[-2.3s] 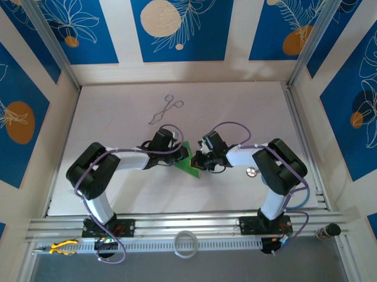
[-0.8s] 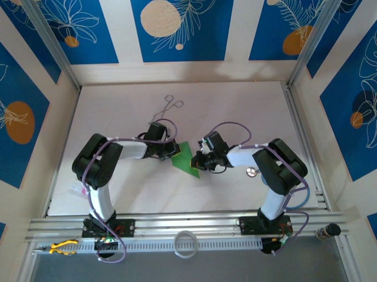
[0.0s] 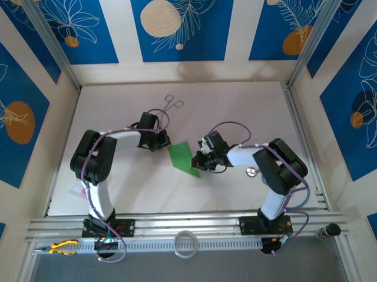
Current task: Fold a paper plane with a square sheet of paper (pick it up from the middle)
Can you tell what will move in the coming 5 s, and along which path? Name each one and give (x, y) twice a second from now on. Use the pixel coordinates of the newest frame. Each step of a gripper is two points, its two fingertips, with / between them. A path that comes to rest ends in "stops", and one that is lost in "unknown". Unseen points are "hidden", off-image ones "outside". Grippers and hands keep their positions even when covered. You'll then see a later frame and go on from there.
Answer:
robot's left gripper: (169, 143)/(170, 142) (178, 141)/(179, 140) (181, 151)/(182, 151) (181, 151)/(182, 151) (181, 151)/(182, 151) (181, 151)/(182, 151) (181, 151)/(182, 151) (182, 144)/(183, 144) (179, 150)/(180, 150) (169, 142)/(170, 142) (190, 148)/(191, 148)
robot's right gripper: (195, 162)/(195, 162) (196, 163)/(196, 163) (196, 163)/(196, 163) (185, 157)/(185, 157) (192, 166)/(192, 166) (198, 167)/(198, 167) stops

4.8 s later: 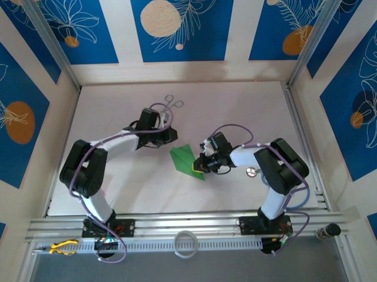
green folded paper: (186, 161) (187, 162) (187, 162) (187, 162) (187, 162) (187, 162) (187, 162) (187, 162) (187, 162) (190, 159) (205, 147)
robot's left gripper: (177, 137)/(179, 136) (188, 157)/(189, 156) (187, 156)/(188, 156) (187, 156)/(188, 156) (187, 156)/(188, 156) (187, 156)/(188, 156) (187, 156)/(188, 156) (187, 156)/(188, 155) (187, 156)/(188, 155) (185, 153)/(190, 151) (174, 136)/(180, 133)
robot's right gripper: (196, 165)/(196, 166) (197, 161)/(199, 162) (206, 167)/(211, 169) (205, 172)/(210, 174) (206, 173)/(210, 176) (204, 171)/(207, 174) (203, 170)/(206, 172) (202, 169)/(207, 172) (205, 168)/(207, 169) (205, 168)/(205, 168) (221, 153)/(221, 153)

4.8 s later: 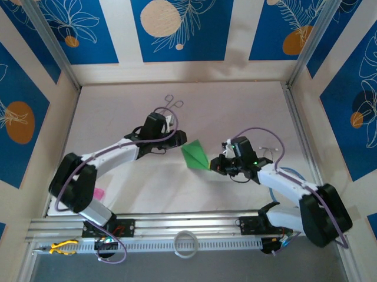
green folded paper: (196, 156) (220, 135) (213, 140) (203, 146) (196, 152) (198, 154) (197, 156) (196, 158) (196, 160) (197, 162) (198, 164)
robot's left gripper: (181, 139)/(187, 137) (164, 138)/(171, 136) (150, 138)/(159, 134) (146, 138)/(155, 135) (146, 139)/(155, 136) (160, 148)/(168, 145) (171, 149)/(176, 146) (180, 149)/(183, 147) (188, 152)/(190, 151) (190, 156)/(191, 155) (192, 158)/(193, 157)
robot's right gripper: (213, 162)/(213, 162) (234, 147)/(235, 147) (231, 146)/(231, 146) (205, 159)/(206, 158) (200, 156)/(205, 154) (205, 159)/(206, 159) (203, 165)/(204, 165) (198, 168)/(198, 168) (196, 167)/(197, 168) (205, 157)/(209, 159) (214, 160)/(219, 163)

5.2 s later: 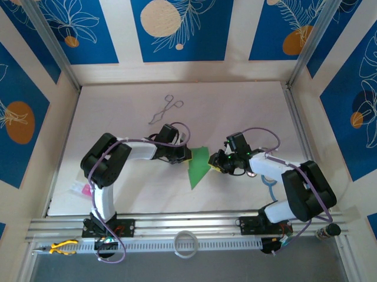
robot's right gripper: (213, 159)/(217, 162) (217, 156)/(221, 158) (215, 159)/(219, 162) (212, 160)/(217, 162) (213, 159)/(217, 161) (210, 157)/(214, 160) (211, 154)/(215, 156) (211, 157)/(215, 159) stops

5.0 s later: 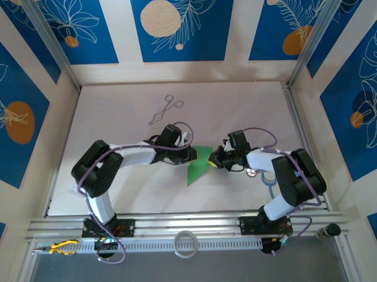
robot's left gripper: (197, 158)/(199, 157) (196, 166)/(197, 165) (197, 165)/(197, 165) (196, 165)/(197, 165) (196, 164)/(203, 166) (199, 168)/(207, 175) (195, 168)/(201, 173) (196, 169)/(199, 172) (197, 168)/(200, 171) (197, 169)/(198, 170) (197, 172)/(198, 172)
robot's right gripper: (212, 157)/(213, 158) (212, 158)/(213, 159) (209, 156)/(212, 158) (211, 157)/(212, 158) (213, 152)/(213, 152) (213, 152)/(213, 152) (213, 152)/(213, 152) (213, 152)/(213, 152) (213, 152)/(213, 152) (213, 152)/(213, 152) (220, 150)/(222, 153)

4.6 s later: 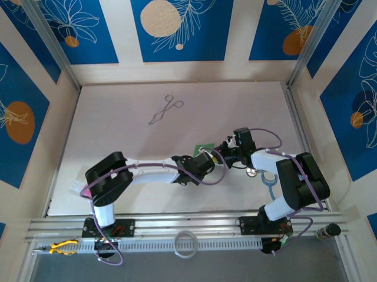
robot's right gripper: (213, 152)/(213, 152) (221, 150)/(225, 154) (225, 154)/(228, 158) (221, 154)/(224, 158) (215, 157)/(217, 159) (214, 157)/(215, 158) (211, 157)/(212, 157) (210, 156)/(211, 156) (208, 155)/(208, 156) (203, 155)/(204, 155) (203, 153)/(203, 154)

